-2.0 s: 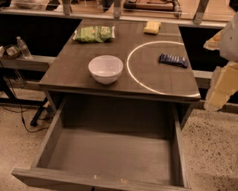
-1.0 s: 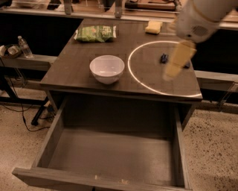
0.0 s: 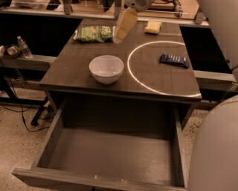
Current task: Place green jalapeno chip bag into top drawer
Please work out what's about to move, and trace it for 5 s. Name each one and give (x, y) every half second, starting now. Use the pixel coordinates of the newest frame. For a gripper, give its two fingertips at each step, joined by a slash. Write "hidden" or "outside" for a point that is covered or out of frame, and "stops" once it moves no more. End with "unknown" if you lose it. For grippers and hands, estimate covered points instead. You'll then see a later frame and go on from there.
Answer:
green jalapeno chip bag: (94, 34) (94, 34) (94, 34) (94, 34) (94, 34) (94, 34) (94, 34) (96, 33) (97, 32) (97, 27) (94, 13)
robot gripper with yellow fingers: (117, 41)/(123, 1) (117, 42)/(123, 2) (107, 42)/(115, 9) (97, 42)/(104, 17) (90, 41)/(99, 22) (95, 41)/(101, 24) (100, 41)/(104, 26) (102, 34)/(104, 23) (104, 28)/(105, 20) (104, 18)/(104, 13) (101, 0)/(102, 0)

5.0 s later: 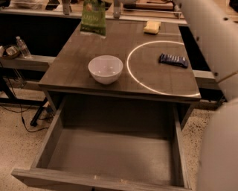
green jalapeno chip bag: (94, 13) (98, 9) (90, 12) (94, 26) (115, 38) (129, 41) (136, 53) (139, 82) (142, 112) (136, 132) (133, 140)
robot gripper with yellow fingers: (101, 0)/(102, 0) (104, 0)/(105, 0) (95, 0)/(96, 0) (100, 6)/(102, 2) (120, 16)/(124, 9) (140, 19)/(143, 12) (147, 33)/(151, 25) (150, 67)/(154, 58) (154, 100)/(157, 91) (146, 122)/(149, 113) (142, 144)/(145, 117)

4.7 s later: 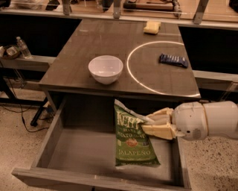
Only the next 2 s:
green jalapeno chip bag: (134, 137) (133, 142) stops
robot gripper with yellow fingers: (142, 128)/(145, 119) (142, 151)/(145, 115) (149, 150)/(156, 104) (159, 124)/(173, 78) (170, 73)/(189, 28)

